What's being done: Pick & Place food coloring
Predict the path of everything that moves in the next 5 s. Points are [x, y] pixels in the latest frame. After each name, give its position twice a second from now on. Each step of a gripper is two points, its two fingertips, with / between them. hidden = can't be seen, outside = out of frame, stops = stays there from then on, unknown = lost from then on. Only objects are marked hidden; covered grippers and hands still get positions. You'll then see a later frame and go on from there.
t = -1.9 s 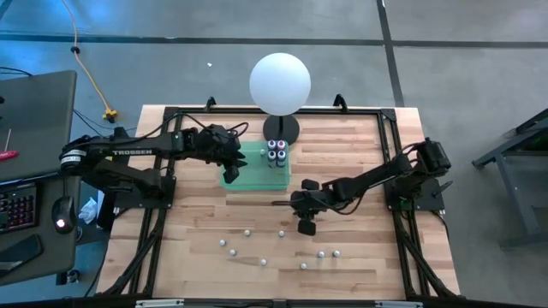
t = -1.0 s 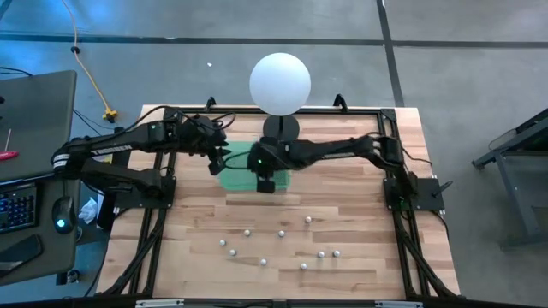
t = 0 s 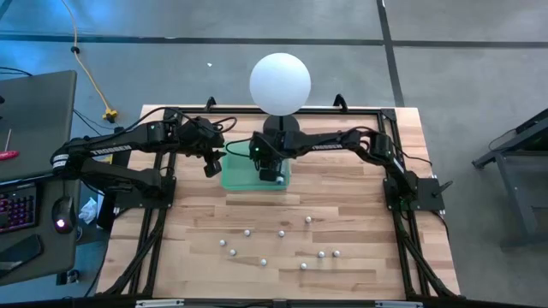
green plastic tray: [255, 165] [255, 166] [254, 166] [257, 168] [260, 170] [264, 173] stops
robot's right gripper: [261, 161]/[262, 154] [274, 176]/[272, 170] [280, 186]/[273, 178] [287, 182]/[278, 177] [286, 180]/[277, 175] [289, 181]/[279, 178] [293, 183]/[287, 182] [285, 185]/[279, 182] [276, 187]/[272, 182] [273, 186]/[269, 182] [277, 177]/[273, 172]

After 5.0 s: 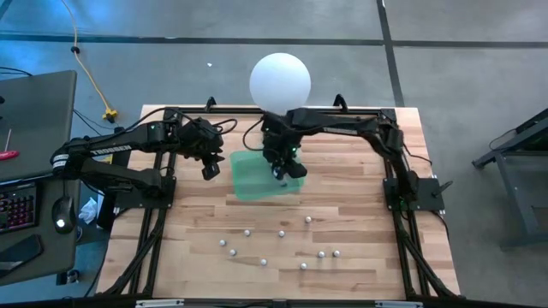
small food coloring bottle: [247, 233] [247, 233] [247, 233] [247, 233] [247, 233] [247, 233] [247, 233] [247, 233] [252, 231] [261, 188] [261, 161]
robot's left gripper: [222, 151]/[224, 158] [222, 151]/[224, 158] [223, 151]/[225, 157] [224, 150]/[226, 156] [224, 150]/[226, 156] [232, 201]/[230, 208] [247, 226]/[244, 233] [250, 230]/[247, 237] [252, 232]/[251, 235] [264, 187]/[264, 190] [262, 160]/[264, 163]
robot's right gripper: [277, 177]/[273, 172] [292, 168]/[290, 163] [291, 159]/[291, 153] [288, 160]/[288, 153] [283, 155]/[283, 145] [282, 189]/[280, 178] [293, 221]/[290, 212] [295, 223]/[293, 215] [295, 220]/[293, 212] stops

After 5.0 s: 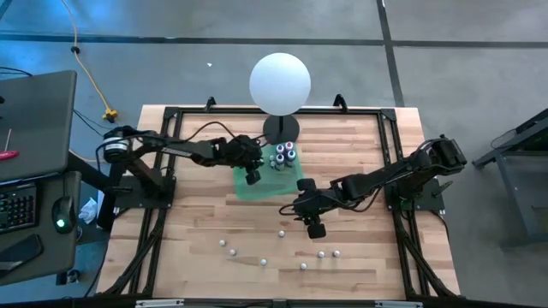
small food coloring bottle: [281, 234] [281, 234] [281, 234] [281, 234] [276, 225] [264, 203] [253, 181] [260, 168] [263, 169] [263, 169] hidden
robot's left gripper: [262, 160]/[264, 163] [265, 160]/[266, 164] [264, 160]/[266, 165] [266, 152]/[269, 160] [263, 148]/[266, 156] [235, 141]/[239, 150] [210, 145]/[214, 153] [211, 146]/[215, 154] [212, 146]/[215, 155] [212, 146]/[215, 154] [216, 178]/[214, 187]
robot's right gripper: [294, 219]/[292, 211] [293, 219]/[292, 211] [285, 221]/[283, 212] [283, 234]/[281, 226] [281, 236]/[279, 228] [275, 230]/[274, 227] [251, 182]/[252, 179] [259, 169]/[260, 166] [260, 168]/[262, 164] [256, 171]/[257, 167] [253, 198]/[253, 193]

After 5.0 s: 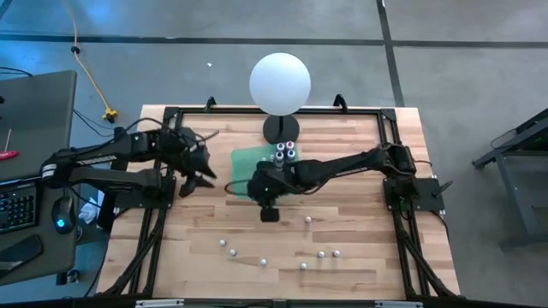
small food coloring bottle: [223, 243] [223, 243] [223, 243] hidden [233, 240] [240, 218] [252, 180] [257, 164] [258, 162] stops
robot's left gripper: [216, 178]/[214, 187] [215, 224]/[212, 230] [224, 236]/[221, 245] [225, 239]/[221, 249] [225, 241]/[223, 246] [242, 222]/[240, 227] [259, 175]/[258, 179] [258, 161]/[258, 164] [258, 161]/[258, 164] [256, 155]/[257, 162] [256, 156]/[256, 164]
robot's right gripper: [253, 198]/[253, 193] [278, 199]/[279, 198] [274, 208]/[274, 208] [274, 211]/[274, 210] [276, 210]/[276, 210] [294, 194]/[294, 194] [302, 191]/[302, 191] stops

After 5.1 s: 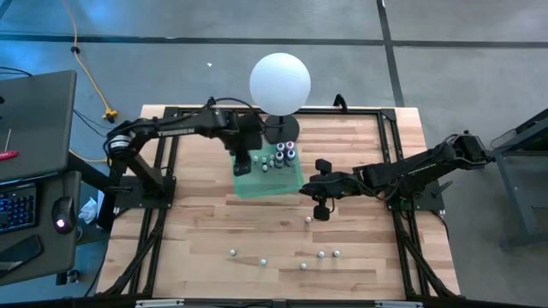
small food coloring bottle: [233, 252] [233, 252] [233, 252] [233, 252] [233, 252] [242, 239] [257, 200] [260, 169] stops
robot's left gripper: [249, 157]/[250, 165] [222, 183]/[222, 192] [228, 241]/[224, 252] [234, 249]/[231, 259] [238, 251]/[234, 260] [243, 248]/[242, 251] [265, 196]/[265, 201] [260, 170]/[261, 174] [259, 165]/[260, 169] stops

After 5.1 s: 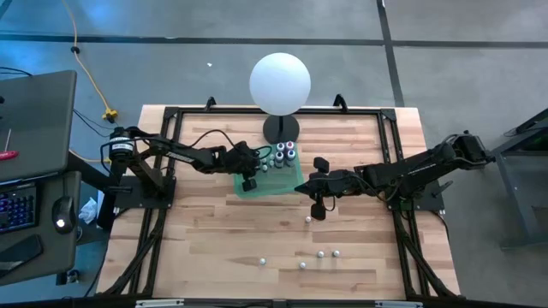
small food coloring bottle: [263, 262] [263, 262] [263, 262] [263, 262] [263, 262] [263, 262] [263, 261] [267, 255] [258, 201] [249, 168] [248, 166]
robot's left gripper: [259, 165]/[260, 168] [259, 164]/[261, 170] [262, 164]/[263, 172] [249, 200]/[247, 210] [257, 232]/[254, 242] [263, 253]/[258, 263] [268, 258]/[264, 268] [269, 262]/[268, 265] [264, 200]/[264, 204] [247, 160]/[248, 163] [246, 159]/[247, 162]
robot's right gripper: [294, 190]/[294, 189] [294, 191]/[294, 191] [294, 191]/[294, 191] [287, 201]/[287, 199] [287, 209]/[287, 202] stops

